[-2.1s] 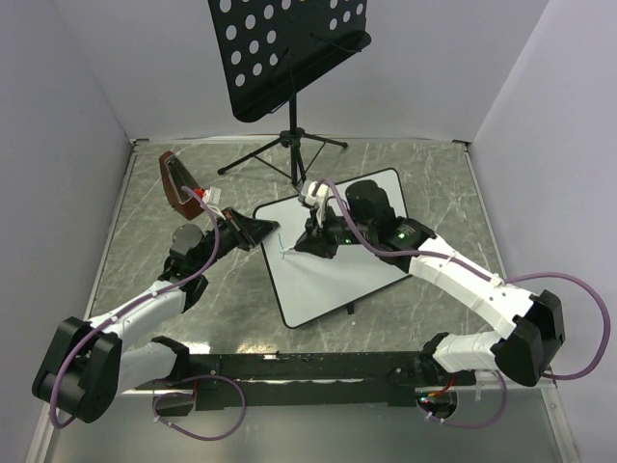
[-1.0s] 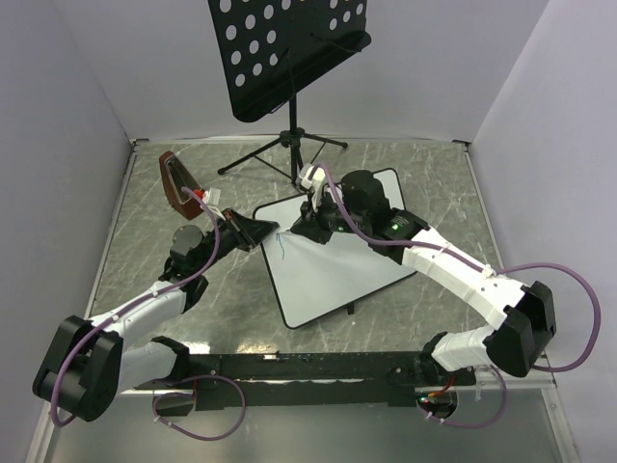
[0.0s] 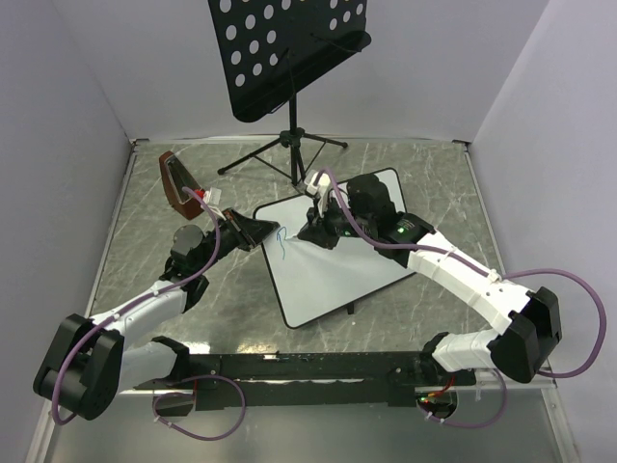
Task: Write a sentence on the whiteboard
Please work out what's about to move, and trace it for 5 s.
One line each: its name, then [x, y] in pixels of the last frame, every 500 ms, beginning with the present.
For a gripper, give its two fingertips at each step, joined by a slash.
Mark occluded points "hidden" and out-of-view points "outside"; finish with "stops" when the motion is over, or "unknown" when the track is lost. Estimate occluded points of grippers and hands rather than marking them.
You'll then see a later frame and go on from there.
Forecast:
white marker pen: [302, 235] [298, 237] [303, 235] [311, 233] [312, 235] [310, 232] [308, 226] [310, 222] [312, 225] [311, 233] [308, 231]
robot's right gripper: [298, 234]/[300, 232] [295, 237]/[296, 235] [298, 235]/[299, 233] [309, 234]/[310, 231] [308, 235]/[309, 232] [306, 234]/[307, 232] [304, 227]/[305, 225] [305, 221]/[307, 219] [310, 223]/[312, 221] [307, 234]/[308, 232] [304, 231]/[305, 229]

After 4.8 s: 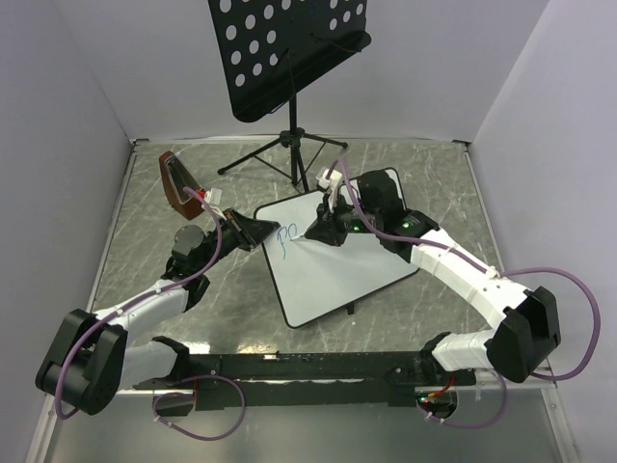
white marker pen: [308, 234] [308, 228] [313, 223] [318, 218] [317, 222] [319, 227] [319, 234] [323, 226] [322, 215] stops
robot's right gripper: [305, 234]/[306, 232] [305, 226]/[307, 224] [315, 217]/[316, 215] [314, 218]/[316, 217] [313, 221]/[314, 220] [315, 225]/[316, 223] [316, 234]/[317, 232] [318, 227]/[319, 225] [318, 212]/[320, 211] stops

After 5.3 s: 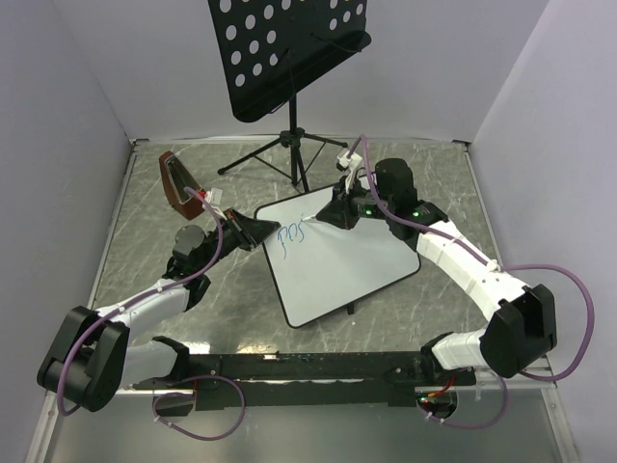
white marker pen: [320, 216] [320, 216] [322, 215] [325, 215] [328, 214] [330, 213] [330, 211] [331, 208] [330, 205] [332, 214] [334, 224]
robot's right gripper: [317, 215]/[318, 214] [317, 215]/[318, 214] [320, 215]/[321, 213] [322, 227]/[323, 225] [327, 219]/[329, 218] [325, 215]/[326, 214] [328, 211]/[329, 210] [327, 208]/[329, 206] [326, 205]/[328, 204] [326, 214]/[328, 212] [331, 227]/[332, 226]

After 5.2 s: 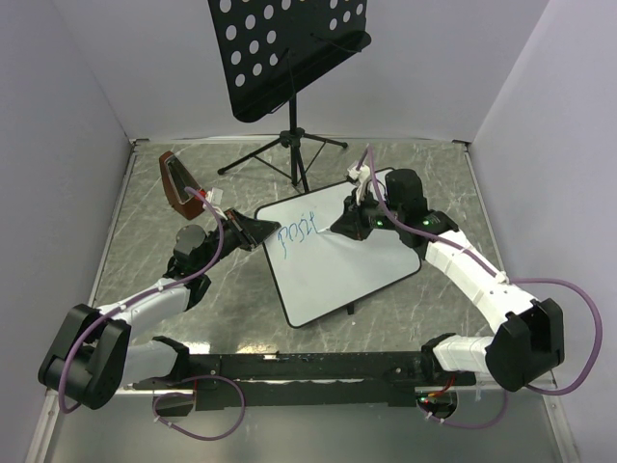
white marker pen: [335, 228] [337, 220] stops
robot's right gripper: [332, 227]/[333, 225] [335, 218]/[336, 216] stops

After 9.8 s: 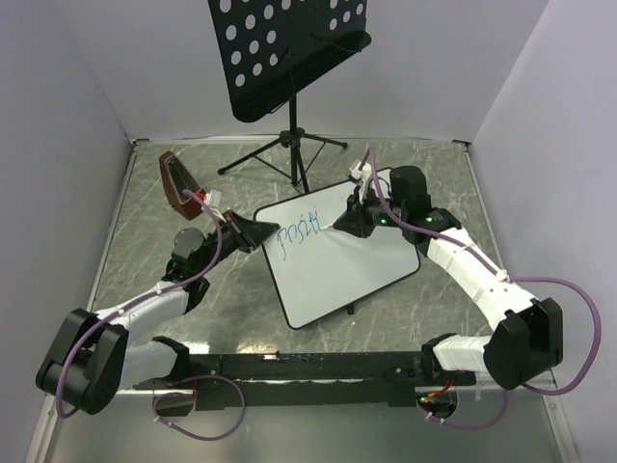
white marker pen: [337, 225] [339, 216] [337, 213] [340, 219] [341, 219] [341, 207] [342, 204] [342, 203] [342, 203] [343, 207] [343, 212]
robot's right gripper: [334, 224]/[335, 223] [336, 215]/[338, 214] [335, 213]/[336, 212] [337, 220]/[339, 218] [338, 220]/[340, 219] [339, 206]/[340, 204] [340, 204]/[342, 202] [340, 202]/[341, 200] [340, 203]/[341, 201] [342, 203]/[344, 202] [341, 212]/[342, 210]

